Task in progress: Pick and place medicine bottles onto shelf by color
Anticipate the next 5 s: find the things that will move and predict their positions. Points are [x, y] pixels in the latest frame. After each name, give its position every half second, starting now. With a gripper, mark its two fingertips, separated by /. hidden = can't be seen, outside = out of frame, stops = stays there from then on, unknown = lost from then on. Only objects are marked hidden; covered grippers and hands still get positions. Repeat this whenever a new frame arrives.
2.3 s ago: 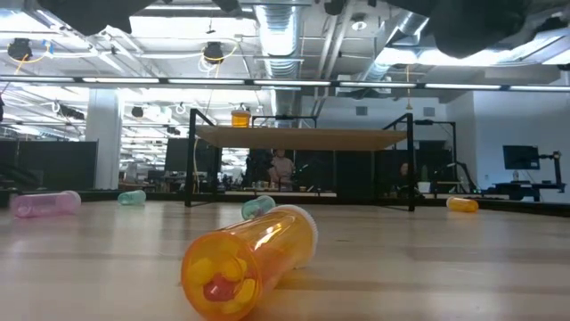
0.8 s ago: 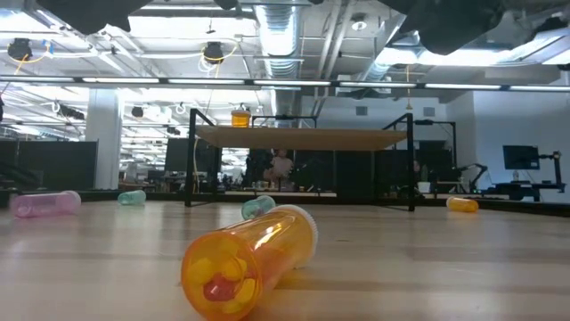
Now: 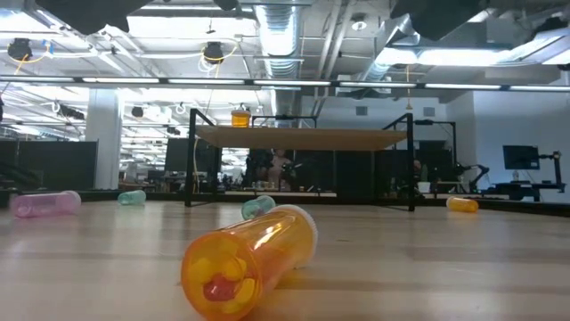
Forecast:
orange pill bottle: hidden hidden hidden hidden [267, 8] [279, 45] [286, 62] [290, 70] [290, 70] [290, 70] [282, 66]
robot's left gripper: outside outside outside outside [251, 22]/outside [249, 36]/[245, 13] [272, 46]/[282, 30] [286, 57]/[303, 51] [282, 60]/[299, 55] [287, 59]/[297, 55] [287, 59]/[297, 55]
robot's right gripper: outside outside outside outside outside [263, 58]/[281, 55] [269, 72]/[287, 66] [273, 79]/[291, 71] stops

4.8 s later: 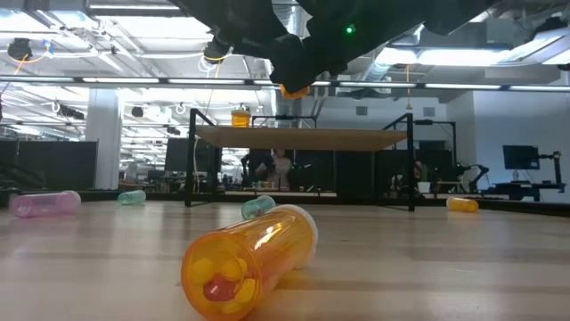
orange pill bottle: [290, 70] [270, 61] [250, 51] [230, 46] [225, 70] [235, 102] [237, 114] [232, 114] stops
robot's left gripper: [287, 59]/[297, 55] [287, 59]/[296, 56] [267, 43]/[275, 39] [225, 37]/[229, 31] [230, 60]/[235, 53] [233, 108]/[239, 101] [234, 114]/[239, 107] [226, 118]/[234, 109] [226, 105]/[234, 95] [222, 58]/[221, 41] [189, 18]/outside
robot's right gripper: [273, 79]/[290, 71] [271, 80]/[292, 70] [283, 79]/[310, 61] [272, 57]/[297, 55] [268, 63]/[288, 75] [271, 58]/[291, 69] [271, 60]/[291, 71] [271, 61]/[291, 72] [271, 62]/[291, 73] [270, 41]/[291, 57] [282, 6]/[301, 29]

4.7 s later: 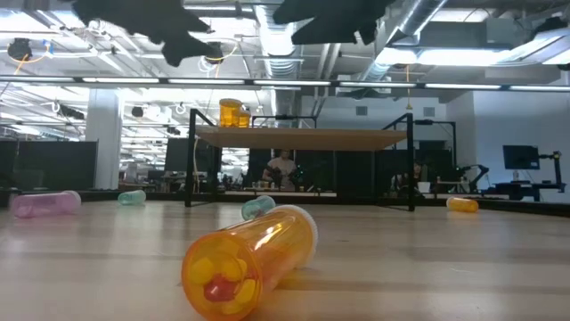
robot's left gripper: [212, 48]/[206, 29] [185, 36]/[178, 15] [186, 75]/[187, 60] [201, 11]/outside [217, 39]/[207, 16] [217, 40]/[207, 16] [217, 40]/[207, 16] [217, 41]/[207, 17] [217, 32]/[204, 6] stops
robot's right gripper: [276, 21]/[295, 42] outside/[306, 21] [335, 43]/[349, 63] outside/[403, 33] [518, 62]/[529, 92] outside outside outside outside outside outside

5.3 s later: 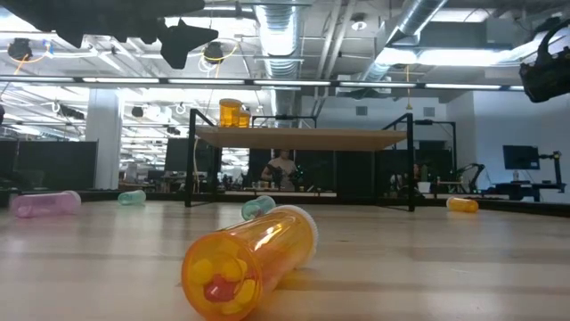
pink pill bottle: hidden hidden hidden [419, 105] [390, 102] [341, 97] [292, 92] [281, 97] [280, 105] [278, 116] [279, 117]
robot's left gripper: [216, 33]/[204, 7] [217, 33]/[204, 7] [217, 33]/[204, 7] [217, 33]/[204, 8] [217, 34]/[204, 9] [216, 51]/[210, 28] [209, 82]/[209, 67] [203, 93]/[205, 78] stops
robot's right gripper: outside outside outside [462, 96]/[467, 111] [377, 75]/[382, 88] [312, 62]/[318, 72] [283, 76]/[290, 83] [278, 95]/[285, 101] [278, 99]/[286, 104] [278, 108]/[286, 113] [278, 108]/[286, 113]

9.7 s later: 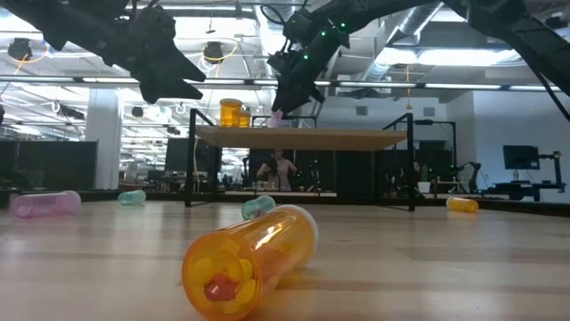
robot's left gripper: [202, 96]/[204, 80] [202, 96]/[204, 80] [202, 96]/[204, 80] [200, 98]/[202, 82] [185, 90]/[186, 76] [164, 84]/[161, 68] [165, 83]/[164, 67] [173, 99]/[175, 85] [183, 83]/[182, 69] stops
robot's right gripper: [273, 110]/[281, 114] [274, 110]/[281, 114] [273, 109]/[281, 114] [278, 104]/[288, 110] [301, 61]/[309, 71] [341, 14]/[343, 30] [489, 15]/[482, 48] outside outside outside outside

